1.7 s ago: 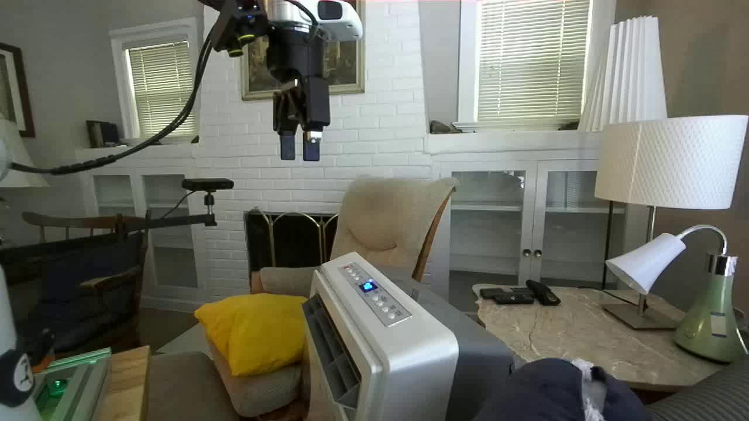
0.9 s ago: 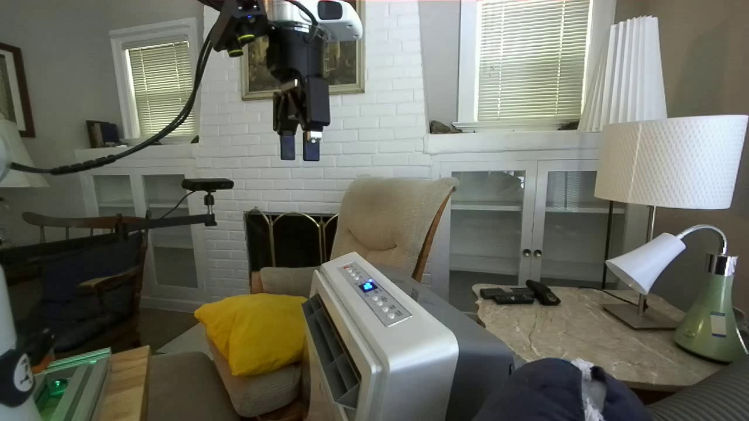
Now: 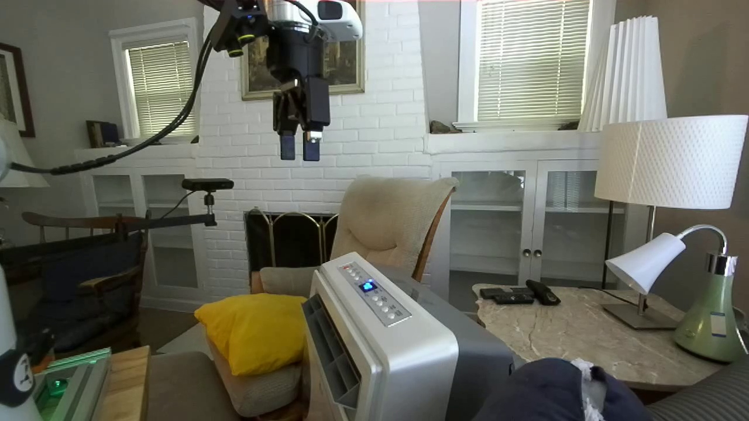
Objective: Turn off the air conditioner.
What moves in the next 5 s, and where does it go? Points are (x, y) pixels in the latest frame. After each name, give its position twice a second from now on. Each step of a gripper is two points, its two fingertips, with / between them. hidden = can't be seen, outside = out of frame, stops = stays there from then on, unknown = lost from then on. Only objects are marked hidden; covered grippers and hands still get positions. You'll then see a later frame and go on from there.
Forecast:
gripper: (311, 161)/(290, 161) (306, 162)/(284, 162) (284, 168)/(263, 166) (286, 172)/(267, 168) (302, 181)/(285, 176) (317, 193)/(301, 187) (329, 206)/(313, 201) (330, 214)/(315, 209) (329, 224)/(314, 217) (330, 240)/(316, 232) (336, 248)/(323, 238)

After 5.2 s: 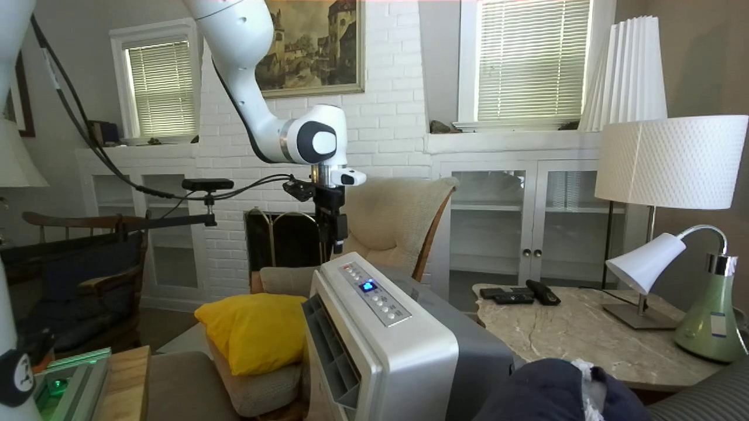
gripper: (337, 252)/(325, 242) (339, 259)/(327, 247) (345, 261)/(333, 249) (344, 263)/(333, 251) (344, 266)/(332, 254) (343, 266)/(330, 254) (344, 270)/(330, 258) (345, 268)/(331, 256) (346, 258)/(331, 247) (346, 247)/(333, 237) (340, 244)/(333, 238)

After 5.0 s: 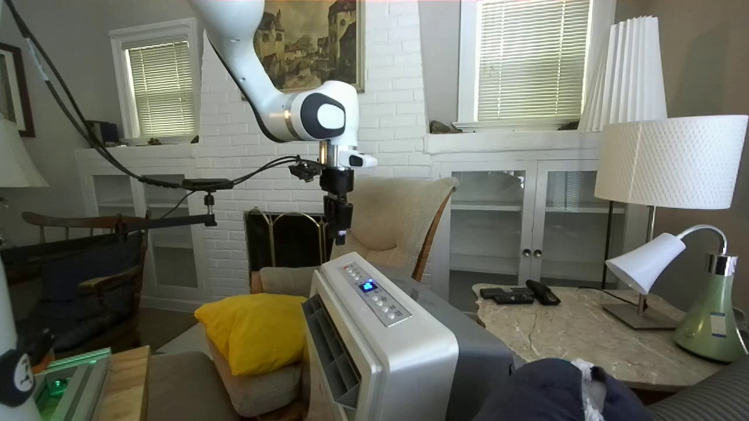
gripper: (340, 244)/(333, 238) (338, 244)/(337, 243) (340, 245)/(340, 245) (343, 253)/(343, 253) (343, 262)/(343, 262) (343, 266)/(343, 266) (343, 266)/(343, 266) (346, 251)/(345, 250) (347, 227)/(342, 224) (342, 212)/(334, 210) (341, 212)/(334, 211)

